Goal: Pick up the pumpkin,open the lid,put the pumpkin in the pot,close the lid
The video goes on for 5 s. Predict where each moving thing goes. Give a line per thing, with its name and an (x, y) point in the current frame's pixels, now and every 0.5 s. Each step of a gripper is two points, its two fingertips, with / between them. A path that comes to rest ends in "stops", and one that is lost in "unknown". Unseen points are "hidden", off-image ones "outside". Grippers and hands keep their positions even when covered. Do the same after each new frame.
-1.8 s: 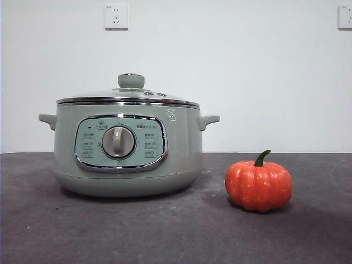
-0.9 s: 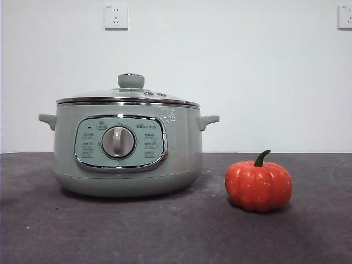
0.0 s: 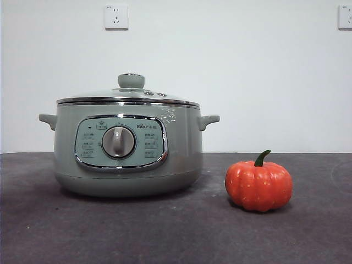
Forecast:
orange pumpkin: (259, 184) (259, 184) (259, 184) (259, 184) (260, 184) (262, 127) (279, 60) (298, 6) stops
left gripper: outside outside outside outside outside outside outside (114, 86)/(147, 75) (120, 87)/(150, 79) (122, 87)/(145, 82) (122, 80)/(142, 76)
right gripper: outside outside (269, 56)/(314, 85) (231, 158)/(278, 157) (235, 187)/(281, 178) (238, 130)/(285, 123) outside outside outside outside outside

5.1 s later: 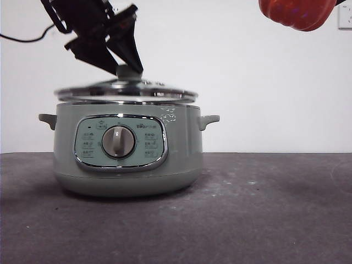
orange pumpkin: (298, 6) (262, 6) (172, 40) hidden hidden hidden hidden hidden hidden hidden hidden
glass pot lid with knob: (127, 88) (95, 14) hidden hidden hidden hidden hidden (118, 67) (123, 82) (128, 88) (130, 91)
left gripper: (121, 76)/(141, 73) outside outside outside outside outside outside (116, 50)/(136, 49) (120, 67)/(140, 66) (124, 78)/(144, 74) (124, 82)/(144, 78)
right gripper: outside outside (151, 37)/(189, 52) (126, 117)/(162, 124) (115, 138)/(160, 144) outside outside outside outside outside outside

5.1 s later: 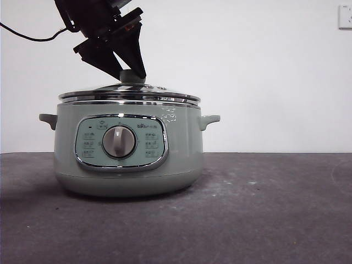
left gripper: (124, 82)/(144, 78) (125, 85)/(145, 82) (123, 86)/(144, 82) (116, 87)/(141, 80) (106, 86)/(137, 75) outside outside outside outside outside outside

